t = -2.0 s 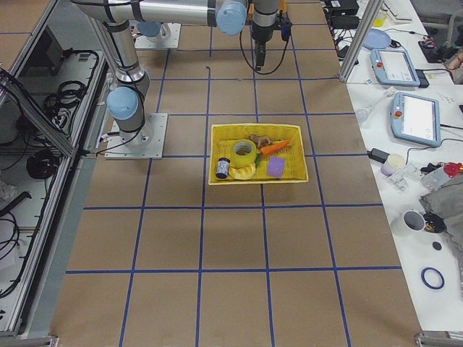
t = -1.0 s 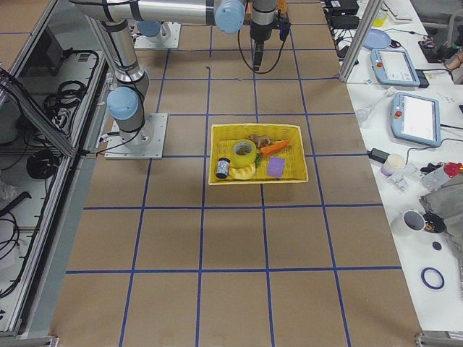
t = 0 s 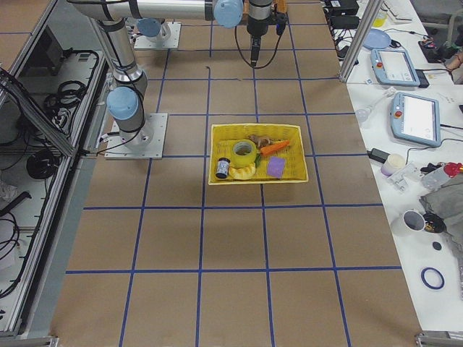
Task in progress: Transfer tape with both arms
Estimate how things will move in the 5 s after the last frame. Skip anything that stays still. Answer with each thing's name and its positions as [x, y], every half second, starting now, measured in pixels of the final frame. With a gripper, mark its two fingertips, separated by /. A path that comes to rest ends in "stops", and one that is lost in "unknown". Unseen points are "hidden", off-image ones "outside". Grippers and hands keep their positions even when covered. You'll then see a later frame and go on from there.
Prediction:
yellow tape roll: [244, 153] [244, 153] [244, 153] [244, 153] [244, 153] [244, 153] [244, 153] [244, 152] [245, 151] [249, 138] [258, 108]
robot's right gripper: [255, 52]/[253, 66] [254, 53]/[253, 67] [254, 82]/[251, 94] [250, 119]/[248, 133] [245, 145]/[248, 160] [240, 156]/[243, 173] [241, 156]/[242, 169] [243, 154]/[244, 170] [242, 160]/[243, 166] [246, 153]/[246, 157] [257, 120]/[257, 125]

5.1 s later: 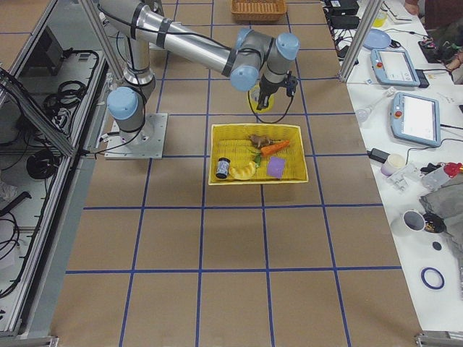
yellow tape roll: [260, 99] [249, 85] [238, 70] [231, 63] [231, 65] [231, 65] [231, 65] [231, 65] [232, 63] [235, 56] [239, 48]
robot's left gripper: outside outside outside outside outside [243, 7]/[244, 16] [235, 35]/[235, 44] [230, 48]/[229, 57] [234, 52]/[234, 62] [235, 57]/[235, 64] [237, 54]/[237, 56]
robot's right gripper: [259, 106]/[258, 110] [249, 71]/[248, 74] [234, 63]/[233, 65] [229, 66]/[227, 69] [243, 58]/[237, 69] [257, 68]/[252, 81] [258, 74]/[255, 87] [258, 67]/[255, 80] [255, 60]/[253, 75] stops

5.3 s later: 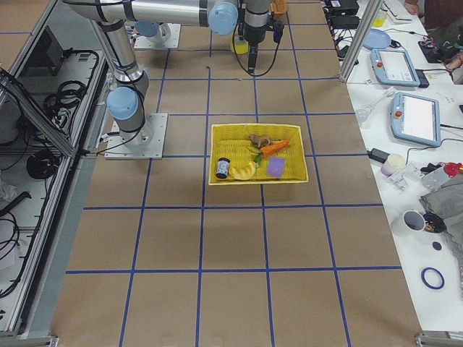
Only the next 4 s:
robot's left gripper: [243, 40]/[242, 42] [249, 11]/[248, 13] outside outside outside outside outside outside outside

